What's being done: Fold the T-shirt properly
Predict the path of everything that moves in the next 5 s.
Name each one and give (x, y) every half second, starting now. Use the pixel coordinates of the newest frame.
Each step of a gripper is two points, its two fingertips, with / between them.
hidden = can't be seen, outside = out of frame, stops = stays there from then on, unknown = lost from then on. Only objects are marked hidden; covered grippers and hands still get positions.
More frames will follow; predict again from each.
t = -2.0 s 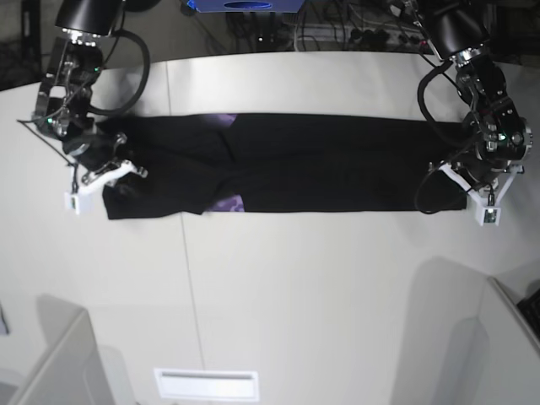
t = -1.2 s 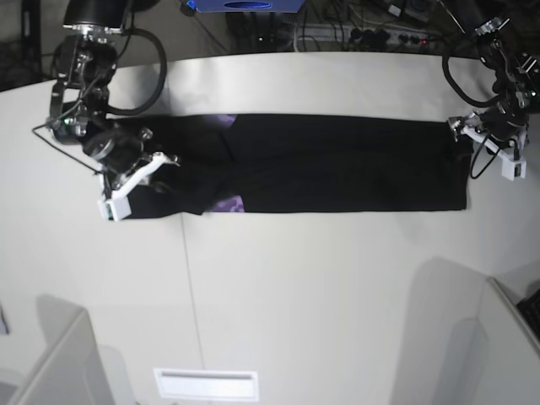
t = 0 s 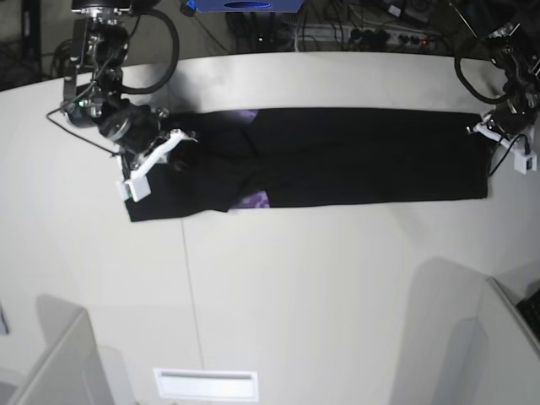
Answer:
black T-shirt with sun print: (306, 159) (322, 159) (308, 159) (294, 159) (280, 159) (277, 159) (275, 159) stops
robot's left gripper: (479, 151)/(477, 152) (493, 160)/(490, 160) (433, 155)/(430, 155) (381, 153)/(378, 152) (351, 153)/(348, 152) (328, 156)/(325, 155) (323, 150)/(320, 149) (322, 148)/(319, 146) (321, 149)/(318, 148) (323, 159)/(300, 147) (366, 161)/(366, 161)
robot's right gripper: (191, 173)/(191, 173) (195, 171)/(195, 171) (196, 167)/(196, 167) (196, 167)/(196, 167) (196, 167)/(196, 167) (196, 167)/(196, 167) (195, 167)/(195, 167) (195, 167)/(195, 167) (195, 167)/(195, 167) (195, 165)/(195, 165) (167, 174)/(167, 174)

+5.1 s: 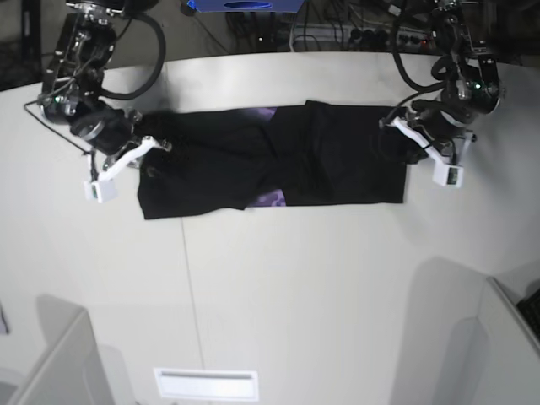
black T-shirt with sun print: (272, 159) (272, 159) (272, 159) (272, 159) (269, 159) (261, 160) (268, 162) (288, 162) (308, 161) (318, 162) (320, 162)
robot's left gripper: (398, 162)/(398, 162) (484, 139)/(484, 139) (471, 136)/(471, 136) (452, 139)/(451, 139) (429, 147)/(429, 147) (416, 156)/(416, 156) (386, 161)/(386, 161) (374, 161)/(374, 161) stops
robot's right gripper: (162, 179)/(157, 178) (145, 189)/(123, 175) (147, 180)/(126, 168) (177, 173)/(154, 166) (166, 171)/(164, 170) (151, 176)/(148, 176) (180, 188)/(176, 189) (218, 189)/(214, 190) (284, 180)/(280, 180) (318, 186)/(313, 187) (336, 178)/(332, 179)

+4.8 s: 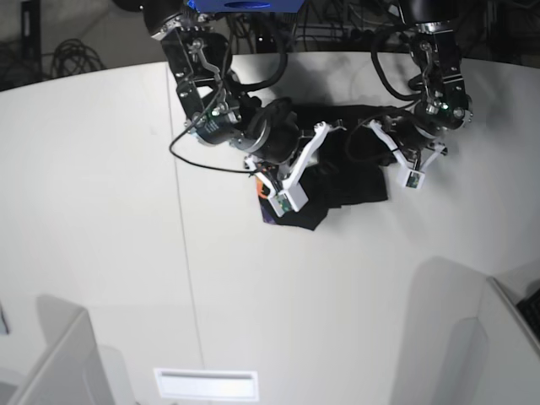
robot's left gripper: (375, 160)/(375, 160) (374, 159)/(374, 159) (372, 160)/(372, 160) (407, 141)/(407, 141) (466, 122)/(466, 122) (493, 116)/(493, 116) (501, 112)/(501, 112) (500, 113)/(500, 113) (487, 123)/(487, 123) (519, 124)/(519, 124) (524, 91)/(524, 91)
robot's right gripper: (334, 176)/(330, 177) (353, 171)/(349, 173) (349, 177)/(345, 178) (346, 176)/(342, 177) (372, 153)/(346, 162) (386, 152)/(360, 165) (404, 137)/(381, 154) (448, 127)/(427, 154) (305, 196)/(305, 196) (342, 138)/(342, 138) (354, 134)/(353, 134)

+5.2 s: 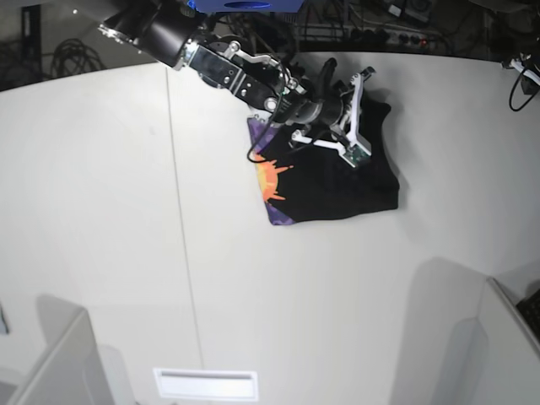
black T-shirt with sun print: (325, 164) (325, 164) (325, 164) (323, 164) (317, 167) (316, 168) (316, 168) (316, 168) (309, 162) (301, 155) (288, 152)
robot's left gripper: (524, 95)/(524, 95) (495, 120)/(495, 120) (459, 135)/(427, 133) (408, 149)/(378, 146) (391, 152)/(363, 150) (395, 161)/(379, 167) (376, 172)/(353, 178) (369, 164)/(342, 167) (345, 168)/(340, 168) (333, 166)/(328, 164) (317, 179)/(313, 174)
robot's right gripper: (365, 125)/(365, 125) (369, 125)/(369, 126) (258, 164)/(258, 164) (248, 139)/(248, 139) (241, 138)/(241, 138) (241, 138)/(241, 138) (242, 137)/(242, 137) (242, 138)/(242, 138) (174, 149)/(174, 149) (128, 149)/(128, 149) (120, 145)/(120, 145)

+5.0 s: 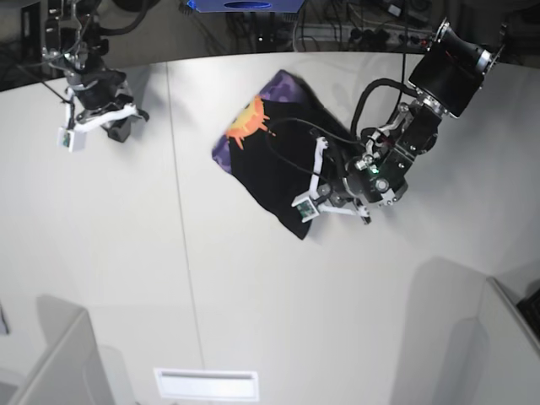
black T-shirt with sun print: (288, 152) (275, 150) (269, 148) (263, 147) (256, 145) (258, 157) stops
robot's left gripper: (317, 179)/(313, 174) (296, 185)/(294, 179) (267, 181)/(267, 174) (256, 183)/(257, 176) (256, 183)/(257, 177) (252, 224)/(260, 183) (288, 286)/(288, 286) (353, 215)/(353, 215) (396, 160)/(396, 160) (417, 79)/(417, 79) outside
robot's right gripper: (120, 145)/(120, 145) (123, 146)/(123, 146) (125, 148)/(125, 148) (127, 151)/(127, 151) (126, 156)/(126, 156) (125, 159)/(125, 159) (112, 150)/(112, 150) (83, 138)/(83, 138) (123, 110)/(123, 111) (127, 72)/(127, 72) outside

